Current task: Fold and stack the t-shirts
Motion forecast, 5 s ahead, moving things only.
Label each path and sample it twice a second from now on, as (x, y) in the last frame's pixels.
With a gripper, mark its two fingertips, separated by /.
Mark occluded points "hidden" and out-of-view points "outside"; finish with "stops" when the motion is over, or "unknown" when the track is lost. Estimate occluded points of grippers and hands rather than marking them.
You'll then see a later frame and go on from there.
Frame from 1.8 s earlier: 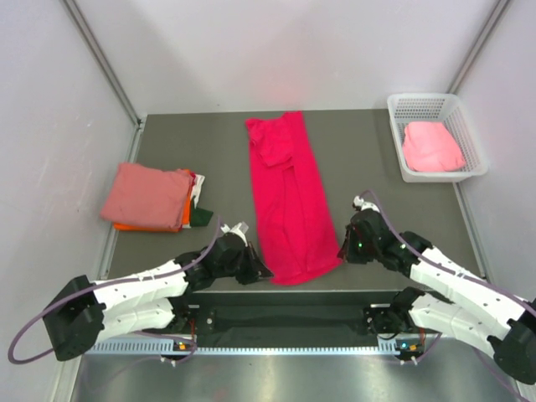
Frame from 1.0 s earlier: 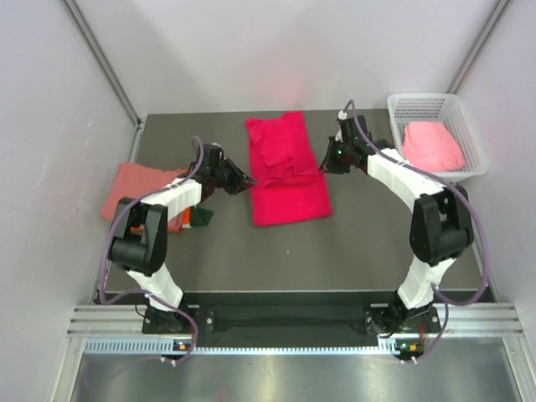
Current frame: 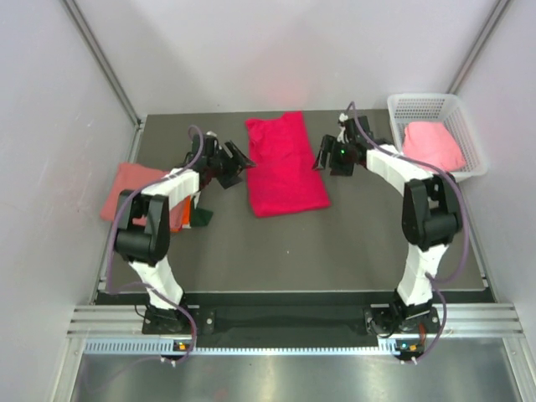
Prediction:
crimson t-shirt: (286, 166) (286, 166) (286, 166) (290, 173) (292, 190) (292, 190) (293, 191) (294, 193) (294, 196) (291, 185) (292, 178)
robot's left gripper: (241, 178)/(254, 165) (246, 209)/(258, 200) (257, 213)/(264, 209) (261, 216)/(261, 216) (257, 244)/(263, 242) (252, 246)/(264, 242) (265, 244)/(266, 244) (262, 250)/(262, 250) (263, 230)/(263, 230) (258, 180)/(258, 180) (252, 160)/(268, 146)
robot's right gripper: (314, 169)/(330, 173) (324, 200)/(335, 203) (322, 202)/(327, 203) (329, 213)/(329, 213) (331, 236)/(338, 238) (330, 237)/(337, 238) (331, 239)/(332, 239) (334, 241)/(334, 241) (342, 226)/(343, 226) (330, 173)/(330, 173) (314, 140)/(332, 147)

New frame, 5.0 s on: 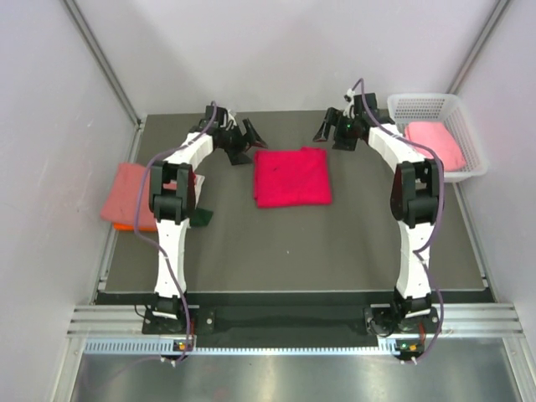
stack of folded shirts (salmon, orange, white, green): (152, 198) (152, 198) (152, 198) (152, 198) (156, 197) (187, 194) (197, 193) stops
robot's left gripper: (252, 160)/(267, 146) (225, 162)/(248, 154) (202, 189)/(222, 188) (190, 197)/(204, 198) (195, 200)/(195, 200) (230, 191)/(233, 191) (231, 175)/(259, 171) (246, 181)/(268, 174) (252, 173)/(271, 166) (255, 168)/(272, 160) (270, 164)/(270, 164)
robot's right gripper: (314, 140)/(332, 147) (326, 164)/(343, 168) (332, 179)/(347, 184) (331, 177)/(346, 182) (331, 179)/(346, 183) (332, 179)/(347, 184) (331, 181)/(350, 188) (318, 170)/(334, 176) (313, 158)/(325, 164) (314, 159)/(322, 163) (320, 163)/(320, 163)

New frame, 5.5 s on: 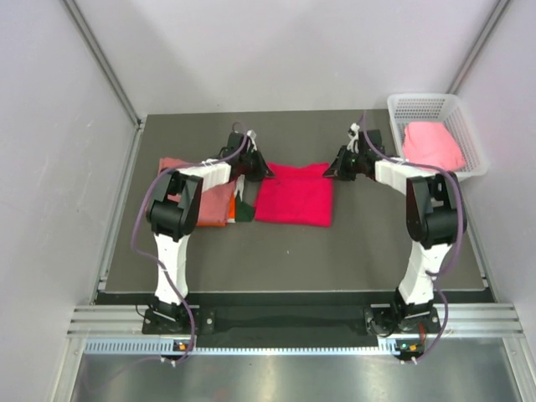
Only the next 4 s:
crimson t-shirt: (295, 195) (300, 200) (294, 190) (246, 177) (187, 189) (190, 190) stops
robot's left gripper: (273, 176)/(273, 176) (277, 181)/(278, 180) (268, 176)/(268, 176) (206, 158)/(206, 158) (146, 171)/(147, 170) (155, 171)/(177, 156) (140, 137)/(165, 121) (228, 165)/(255, 162) (242, 208)/(267, 211)
robot's right gripper: (324, 175)/(325, 176) (331, 184)/(331, 184) (334, 180)/(334, 180) (278, 167)/(279, 167) (218, 178)/(219, 178) (209, 165)/(233, 166) (245, 170)/(271, 167) (328, 177)/(357, 176) (348, 201)/(377, 204)

